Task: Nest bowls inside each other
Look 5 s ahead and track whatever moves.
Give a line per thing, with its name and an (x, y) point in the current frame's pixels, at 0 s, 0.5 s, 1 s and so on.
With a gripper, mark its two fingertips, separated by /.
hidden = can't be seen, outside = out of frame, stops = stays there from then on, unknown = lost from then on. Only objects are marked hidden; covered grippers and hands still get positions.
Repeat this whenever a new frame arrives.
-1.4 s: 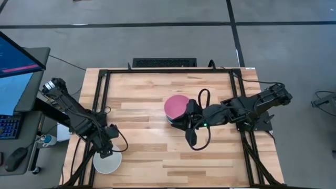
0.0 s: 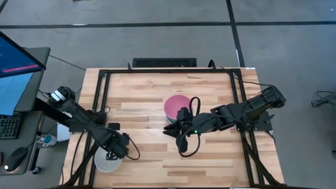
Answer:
white bowl: (108, 158) (117, 157) (126, 156) (134, 155) (167, 103) (176, 106) (178, 104) (178, 102) stops
robot's left gripper: (116, 141)/(115, 145) (121, 144)/(121, 148) (120, 145)/(120, 145) (132, 141)/(132, 141) (160, 95)/(160, 95) (168, 97)/(168, 97) (172, 99)/(172, 99) (173, 92)/(176, 94) (180, 73)/(182, 74) (160, 82)/(162, 84) (166, 83)/(168, 85)
robot's right gripper: (164, 133)/(164, 129) (164, 135)/(165, 132) (164, 134)/(165, 130) (176, 122)/(177, 118) (199, 108)/(201, 104) (206, 96)/(209, 92) (209, 89)/(212, 86) (210, 89)/(213, 86) (210, 88)/(213, 85) (214, 85)/(217, 81) (190, 88)/(192, 84)

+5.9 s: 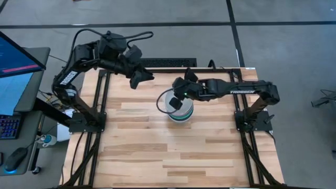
robot's left gripper: (153, 76)/(154, 78) (151, 75)/(152, 78) (149, 77)/(150, 80) (149, 77)/(150, 80) (149, 77)/(150, 80) (148, 78)/(149, 81) (113, 67)/(115, 70) (91, 81)/(91, 85) (101, 103)/(99, 107) (109, 114)/(107, 118) (124, 119)/(121, 123)
robot's right gripper: (173, 90)/(175, 87) (171, 92)/(173, 89) (170, 90)/(172, 87) (176, 102)/(179, 99) (179, 103)/(181, 100) (201, 92)/(204, 88) (233, 81)/(234, 78) (237, 93)/(236, 89) (229, 106)/(228, 102) (225, 109)/(224, 105) (219, 112)/(219, 108)

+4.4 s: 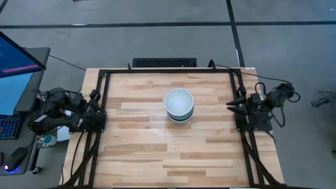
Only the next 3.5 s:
robot's left gripper: (107, 112)/(104, 117) (122, 118)/(119, 122) (127, 114)/(125, 118) (130, 111)/(129, 114) stops
robot's right gripper: (226, 108)/(226, 104) (220, 111)/(219, 107) (217, 110)/(217, 107) (216, 107)/(217, 104) (213, 110)/(214, 107) stops

